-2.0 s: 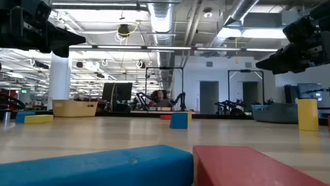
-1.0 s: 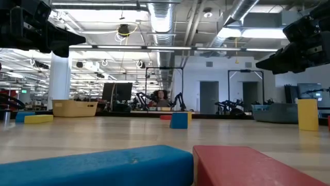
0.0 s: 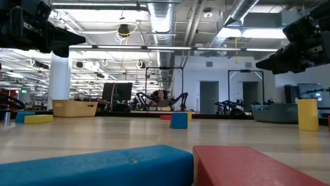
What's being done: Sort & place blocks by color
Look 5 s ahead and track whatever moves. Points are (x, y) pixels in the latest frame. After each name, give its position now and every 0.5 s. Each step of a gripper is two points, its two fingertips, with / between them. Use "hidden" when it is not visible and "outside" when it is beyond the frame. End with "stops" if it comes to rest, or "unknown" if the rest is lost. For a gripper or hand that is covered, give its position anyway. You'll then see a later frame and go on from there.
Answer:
small yellow cube: (188, 116) (188, 116) (188, 116) (188, 116) (188, 116) (188, 116) (188, 116) (188, 116) (188, 116) (188, 116) (185, 105)
robot's left gripper: (85, 41)/(85, 41) (88, 35)/(88, 35) (88, 45)/(88, 45) (91, 57)/(91, 57) (92, 59)/(92, 58) (102, 62)/(106, 59) (116, 62)/(119, 61) (118, 70)/(122, 70) (114, 73)/(118, 73) (113, 75)/(117, 75) (110, 68)/(115, 69)
robot's right gripper: (258, 69)/(257, 69) (258, 64)/(257, 66) (257, 62)/(256, 64) (252, 51)/(252, 52) (246, 59)/(247, 63) (239, 70)/(242, 77) (218, 72)/(223, 74) (191, 95)/(197, 95) (185, 111)/(188, 110) (188, 119)/(190, 119) (185, 107)/(186, 107)

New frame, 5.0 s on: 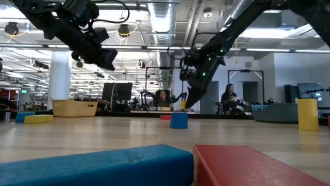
small yellow cube: (185, 105) (192, 84) (191, 69) (188, 61) (185, 61) hidden hidden (82, 94) (80, 102) hidden hidden
robot's left gripper: (110, 68)/(115, 69) (150, 57)/(156, 54) (186, 71)/(190, 60) (191, 65)/(194, 54) (191, 65)/(192, 60) (148, 71)/(152, 71) (87, 86)/(93, 87) (77, 102)/(83, 104) (78, 105)/(84, 106) (77, 100)/(88, 104) (109, 81)/(118, 84)
robot's right gripper: (185, 107)/(186, 107) (192, 88)/(194, 88) (191, 73)/(193, 69) (186, 66)/(189, 62) (185, 65)/(188, 60) (186, 54)/(191, 50) (187, 68)/(190, 67) (186, 73)/(190, 73) (187, 73)/(190, 73) (193, 82)/(198, 82) (207, 99)/(212, 99)

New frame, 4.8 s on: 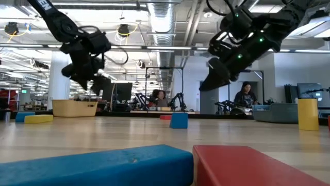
yellow cylinder block: (308, 115) (308, 115) (308, 115) (308, 115) (308, 115) (308, 115) (300, 109) (259, 81) (227, 53) (211, 36) (204, 40)
robot's left gripper: (89, 89)/(99, 94) (139, 66)/(145, 65) (144, 60)/(149, 59) (145, 61)/(149, 60) (146, 60)/(150, 59) (147, 57)/(151, 54) (148, 53)/(153, 47) (165, 62)/(171, 51) (183, 47)/(185, 36) (186, 40)/(188, 34) (183, 44)/(187, 37)
robot's right gripper: (199, 91)/(205, 91) (218, 105)/(222, 104) (275, 83)/(274, 89) (324, 91)/(319, 94) (326, 103)/(320, 102) (313, 117)/(306, 114) (303, 115)/(299, 114) (251, 77)/(252, 77) (218, 45)/(218, 47) (208, 28)/(209, 33) (192, 39)/(194, 43)

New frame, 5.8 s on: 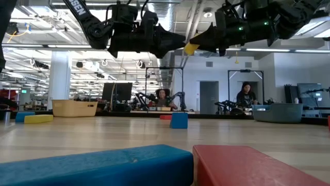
yellow cylinder block: (193, 45) (192, 42) (192, 41) (192, 35) (193, 29) (181, 34) (153, 53) (124, 73) (107, 84) hidden hidden
robot's left gripper: (186, 44)/(186, 38) (188, 43)/(191, 40) (183, 37)/(191, 42) (183, 34)/(191, 40) (186, 27)/(194, 32) (191, 25)/(195, 27) (189, 29)/(192, 31) (149, 67)/(152, 69) (82, 91)/(87, 94) (72, 97)/(79, 102) (82, 90)/(90, 96)
robot's right gripper: (189, 42)/(191, 46) (188, 35)/(190, 39) (188, 36)/(189, 40) (188, 30)/(190, 36) (188, 23)/(189, 31) (188, 20)/(188, 27) (188, 21)/(188, 29) (190, 48)/(194, 57) (190, 49)/(195, 58) (190, 52)/(195, 61) (190, 48)/(192, 57)

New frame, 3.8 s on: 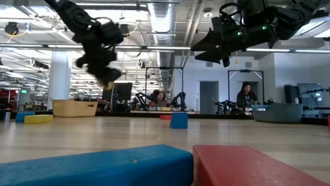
long yellow rectangular block: (39, 119) (39, 119) (39, 119) (39, 119) (39, 119) (39, 119) (40, 119) (38, 118) (52, 114) (65, 110) (75, 107)
robot's left gripper: (100, 85)/(104, 87) (76, 97)/(81, 100) (74, 95)/(82, 102) (93, 76)/(102, 79) (57, 94)/(65, 96) (45, 109)/(60, 110) (40, 114)/(56, 115) (40, 122)/(48, 124) (74, 117)/(78, 117) (85, 110)/(89, 111) (88, 105)/(91, 106)
robot's right gripper: (190, 50)/(195, 58) (190, 50)/(194, 59) (190, 52)/(194, 60) (187, 39)/(189, 49) (187, 41)/(190, 51) (188, 44)/(190, 53) (188, 46)/(191, 55) (189, 49)/(192, 57) stops

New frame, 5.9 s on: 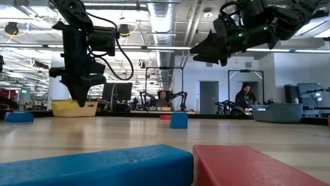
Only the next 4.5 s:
long yellow rectangular block: (67, 104) (72, 96) (81, 99) (86, 104) stops
robot's left gripper: (78, 103)/(81, 105) (82, 86)/(85, 88) (82, 89)/(88, 92) (86, 89)/(93, 92) (102, 98)/(106, 100) (84, 102)/(89, 104) (87, 98)/(92, 101) (103, 69)/(107, 69) (85, 81)/(86, 80) (123, 64)/(126, 62)
robot's right gripper: (189, 52)/(193, 59) (189, 51)/(193, 59) (187, 45)/(190, 54) (186, 43)/(189, 53) (186, 44)/(190, 54) (185, 40)/(188, 51) (185, 37)/(187, 48) (181, 47)/(185, 59) (161, 74)/(170, 81) (181, 89)/(187, 87)

